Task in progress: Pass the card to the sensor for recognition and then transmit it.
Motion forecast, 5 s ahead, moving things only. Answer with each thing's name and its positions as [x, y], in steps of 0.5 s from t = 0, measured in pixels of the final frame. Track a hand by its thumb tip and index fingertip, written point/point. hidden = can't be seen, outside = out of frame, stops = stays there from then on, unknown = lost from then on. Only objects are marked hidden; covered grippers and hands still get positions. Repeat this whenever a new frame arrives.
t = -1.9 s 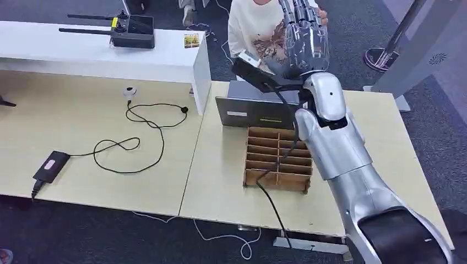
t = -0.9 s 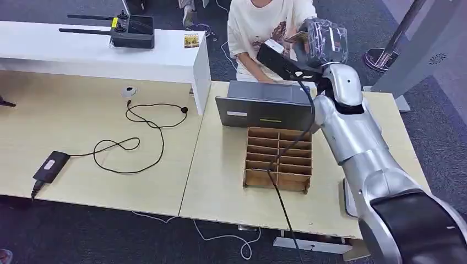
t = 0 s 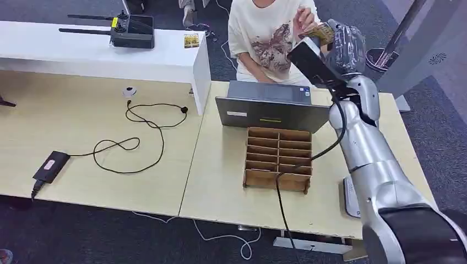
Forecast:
gold printed card: [318, 34] [366, 77] [428, 156] [394, 206] [372, 210] [364, 196] [361, 179] [364, 185] [366, 190] [372, 195] [379, 200]
robot hand: [322, 41]/[328, 24] [363, 81]/[383, 70] [425, 158]/[445, 150] [394, 208]/[399, 193] [371, 213]/[377, 197] [363, 200]/[372, 185] [360, 184]/[371, 169] [363, 188]/[373, 175] [366, 193]/[375, 180] [371, 197]/[380, 186] [380, 202]/[388, 190]
human hand on the right: [298, 31]/[301, 18] [303, 79]/[306, 87] [318, 97]/[316, 104] stops

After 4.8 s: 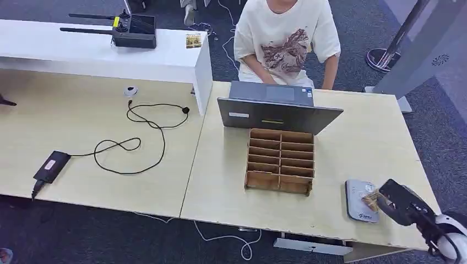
gold printed card: [377, 198] [382, 203] [379, 202] [377, 201] [374, 199] [372, 199] [370, 192] [374, 174] [381, 114] [357, 44] [325, 17]
robot hand: [378, 201]/[386, 189] [382, 205]/[390, 193] [380, 203]/[388, 191] [378, 201]/[386, 189] [375, 199]/[384, 187] [371, 198]/[382, 186] [370, 193]/[380, 180] [374, 179]/[382, 163] [380, 117]/[392, 104] [355, 48]/[367, 33] [324, 24]/[333, 7]

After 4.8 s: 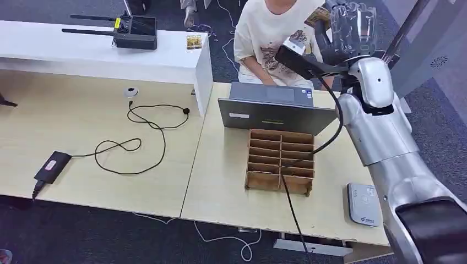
gold printed card: [320, 16] [332, 19] [328, 20] [321, 21] [314, 22] [313, 26] [304, 39] [293, 53] hidden hidden hidden
robot hand: [319, 23]/[328, 5] [332, 26]/[341, 9] [328, 27]/[336, 9] [322, 29]/[331, 8] [317, 31]/[326, 8] [325, 18]/[340, 3] [381, 3]/[414, 0] [400, 93]/[464, 104] [328, 192]/[367, 150] [318, 195]/[349, 152] [309, 197]/[332, 155]
human hand on the right: [317, 97]/[315, 104] [317, 97]/[315, 104] [293, 62]/[290, 67] [298, 50]/[299, 53] [303, 38]/[307, 40] [306, 34]/[311, 34] [306, 43]/[305, 44] [298, 55]/[292, 58] [297, 84]/[296, 90] [296, 85]/[294, 91] [294, 86]/[292, 92]

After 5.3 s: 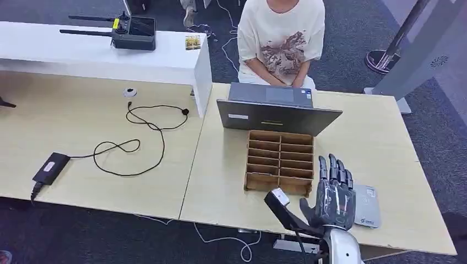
robot hand: [303, 199]/[321, 156] [299, 188]/[323, 147] [303, 188]/[326, 147] [298, 193]/[319, 152] [296, 196]/[318, 155] [296, 196]/[318, 156] [298, 194]/[316, 158] [298, 193]/[315, 161] [298, 192]/[314, 165] [298, 192]/[312, 166] [296, 191]/[310, 166]

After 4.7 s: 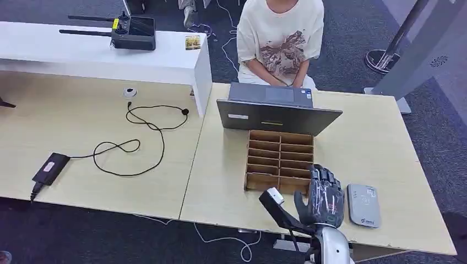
robot hand: [297, 192]/[312, 166] [295, 190]/[309, 166] [294, 190]/[307, 166] [293, 190]/[305, 167] [295, 189]/[308, 167] [304, 189]/[316, 167] [318, 194]/[327, 174] [319, 195]/[328, 174] [320, 195]/[329, 174] [320, 195]/[328, 174] [315, 194]/[324, 173]

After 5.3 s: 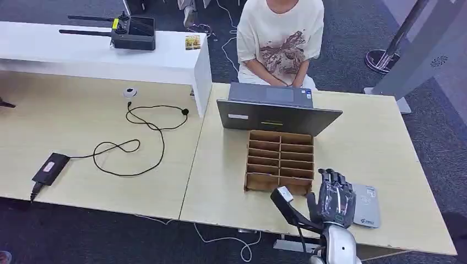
wooden slotted organizer: [279, 161] [279, 161] [279, 161] [279, 161] [279, 161] [280, 162] [280, 164] [280, 165] [276, 168] [270, 174] [269, 176]
brown patterned card: [263, 174] [263, 174] [263, 174] [263, 174] [263, 174] [263, 173] [264, 168] [264, 169] [259, 170] [251, 173] [250, 174]
robot hand: [310, 193]/[320, 171] [302, 193]/[312, 170] [297, 192]/[306, 170] [295, 191]/[303, 170] [296, 189]/[302, 171] [296, 187]/[301, 172] [296, 184]/[298, 171] [294, 183]/[296, 169] [280, 186]/[281, 173] [260, 193]/[259, 180] [258, 195]/[256, 183]

